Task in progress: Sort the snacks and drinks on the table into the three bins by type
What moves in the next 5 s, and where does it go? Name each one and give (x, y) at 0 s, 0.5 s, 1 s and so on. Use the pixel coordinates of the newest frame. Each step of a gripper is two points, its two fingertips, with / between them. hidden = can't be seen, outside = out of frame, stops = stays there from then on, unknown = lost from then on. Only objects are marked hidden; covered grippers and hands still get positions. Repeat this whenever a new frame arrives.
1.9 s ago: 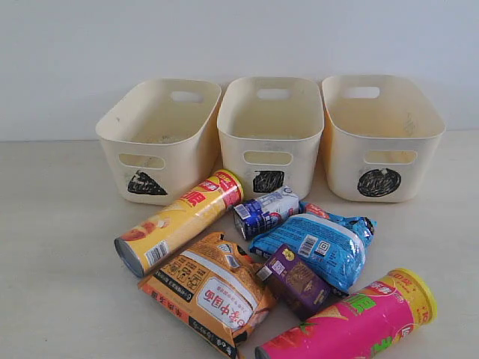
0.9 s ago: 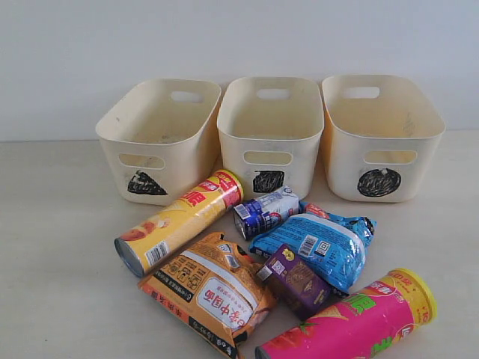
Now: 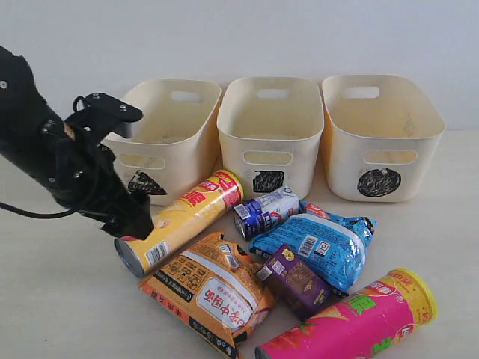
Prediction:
yellow chip can: (180, 221) (180, 221) (180, 221) (178, 220) (176, 219) (175, 221) (166, 221) (146, 226) (123, 180) (121, 48) (150, 62)
robot's left gripper: (103, 204)/(146, 234) (153, 198)/(192, 222) (164, 209)/(202, 231) (167, 208)/(203, 227) (171, 215)/(201, 231) (171, 218)/(200, 234) (164, 224)/(193, 241) (144, 227)/(176, 245) (117, 194)/(150, 214) (105, 30)/(148, 37) (142, 65)/(178, 71)

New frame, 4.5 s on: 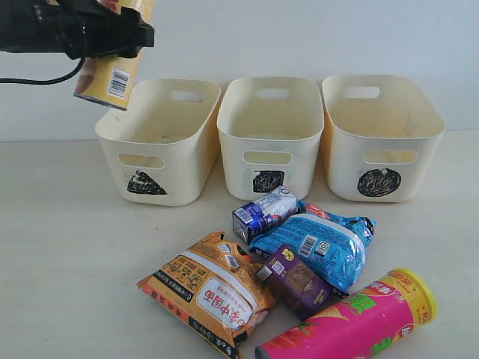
yellow chip can: (121, 39) (152, 64) (163, 95) (169, 136) (171, 146) (171, 146) (171, 146) hidden hidden hidden (171, 146)
robot's left gripper: (108, 29)/(150, 36) (143, 66)/(179, 73) (153, 96)/(186, 103) (151, 95)/(189, 103) (155, 68)/(168, 71) (145, 87)/(147, 88) (146, 124)/(148, 126) (237, 196)/(238, 198) (333, 290)/(337, 298) (346, 325)/outside (343, 295)/outside

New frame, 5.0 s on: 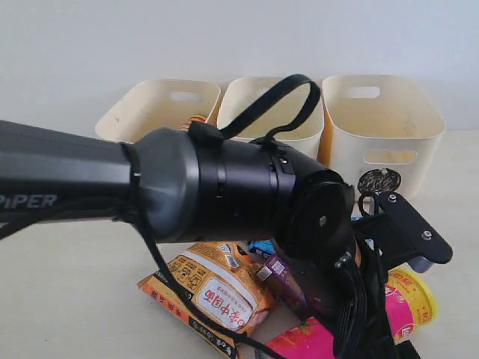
pink chip can: (349, 325) (350, 329) (350, 332) (349, 290) (273, 169) (173, 66) (152, 46) (154, 81) (154, 108) (154, 135) (154, 135)
robot's left gripper: (343, 295)/outside (335, 311)/outside (342, 318)/outside (342, 281)/(373, 339) (276, 149)/(309, 196) (168, 55)/(203, 84) (141, 37)/(177, 57) (144, 73)/(176, 88) (146, 81)/(177, 95) (143, 82)/(179, 98) (115, 84)/(117, 85)

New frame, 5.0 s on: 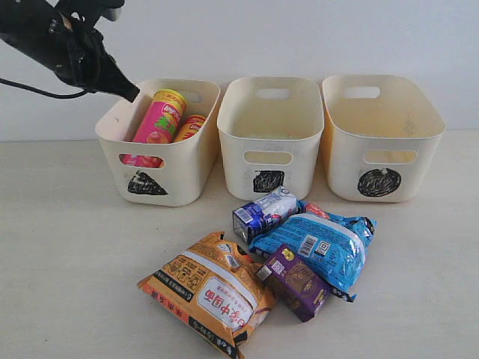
purple drink carton: (295, 282) (295, 282) (295, 282) (295, 282) (295, 282) (295, 282) (299, 284) (302, 254) (311, 182) (291, 123) (277, 91)
robot's left gripper: (115, 84)/(117, 85) (156, 168)/(157, 170) (259, 218)/(259, 224) (289, 246)/(278, 317) (294, 241)/(284, 301) (296, 254)/(282, 308) (294, 264)/(285, 299) (296, 234)/(287, 269) (297, 167)/(300, 202) (279, 82)/(301, 107) (265, 89)/(290, 105)

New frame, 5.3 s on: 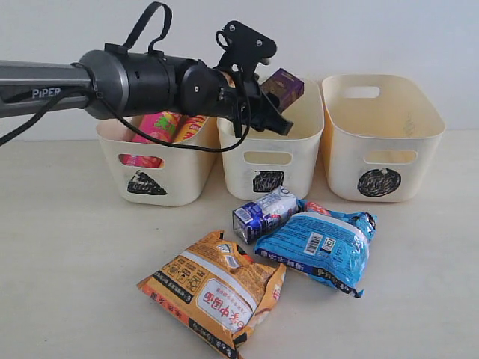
purple drink carton: (274, 97) (271, 168) (271, 168) (271, 168) (271, 168) (271, 168) hidden hidden hidden (271, 168) (271, 168)
blue and white milk carton: (265, 214) (265, 214) (265, 214) (265, 214) (265, 214) (265, 214) (265, 214) (260, 209) (254, 204) (247, 198) (258, 156)
robot's left gripper: (259, 99)/(282, 113) (252, 98)/(284, 117) (250, 93)/(265, 103) (234, 122)/(236, 124) (231, 167)/(246, 184) (240, 186)/(269, 214) (245, 201)/(272, 233) (245, 192)/(273, 224) (250, 209)/(267, 230) (231, 190)/(246, 214) (244, 130)/(260, 155)

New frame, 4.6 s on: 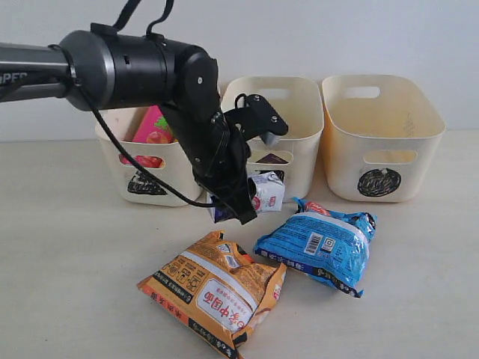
blue and white milk carton: (246, 197) (262, 145) (277, 94) (280, 109) (273, 162) stops
robot's left gripper: (233, 191)/(247, 216) (255, 101)/(274, 126) (264, 86)/(286, 104) (265, 103)/(286, 120) (263, 95)/(291, 118) (253, 115)/(264, 125) (192, 135)/(194, 137) (120, 164)/(123, 166) (62, 212)/(65, 214) (49, 182)/(52, 183) outside

